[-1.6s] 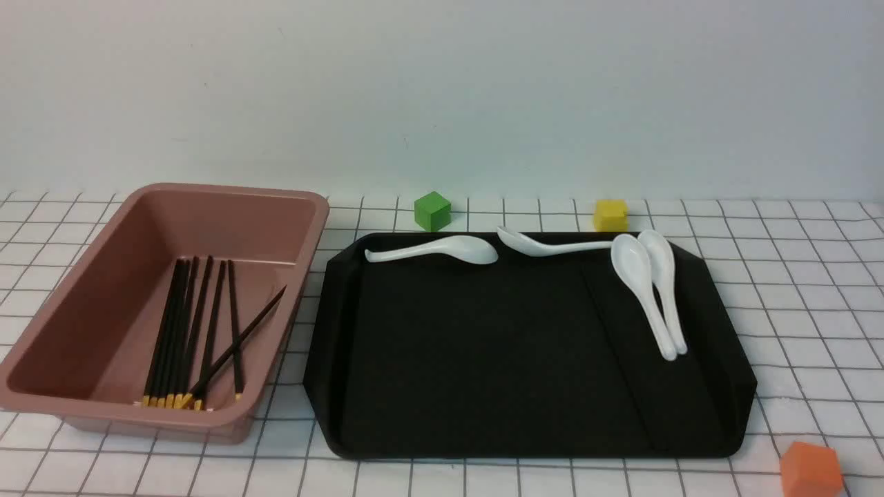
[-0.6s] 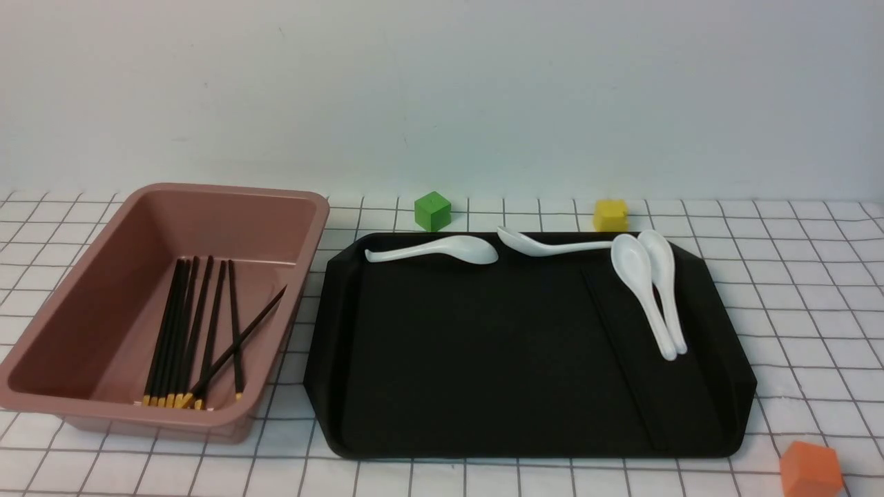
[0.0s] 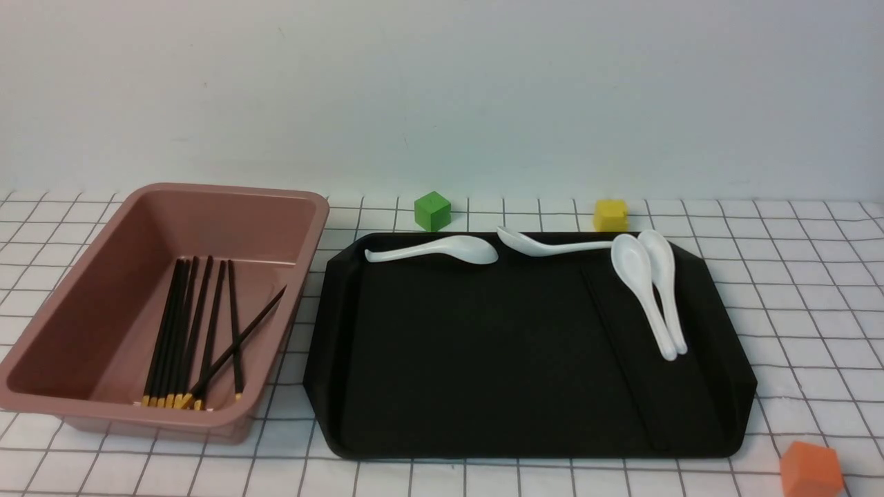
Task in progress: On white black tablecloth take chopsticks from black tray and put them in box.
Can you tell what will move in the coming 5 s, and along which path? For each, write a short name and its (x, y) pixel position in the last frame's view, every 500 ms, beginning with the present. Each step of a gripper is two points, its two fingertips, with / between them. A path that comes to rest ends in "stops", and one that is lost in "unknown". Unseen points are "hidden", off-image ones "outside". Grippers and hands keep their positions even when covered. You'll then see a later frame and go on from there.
black chopsticks: (619, 356) (619, 356) (619, 356) (619, 356) (619, 356) (619, 356) (429, 276) (240, 195) (202, 331) stops
robot's right gripper: outside outside (875, 398)/(875, 398) (659, 403)/(669, 403) (622, 375)/(658, 372) (629, 391)/(644, 389) (634, 381)/(646, 380) (305, 220)/(319, 221) (186, 301)/(217, 298) (296, 149)/(296, 149) outside

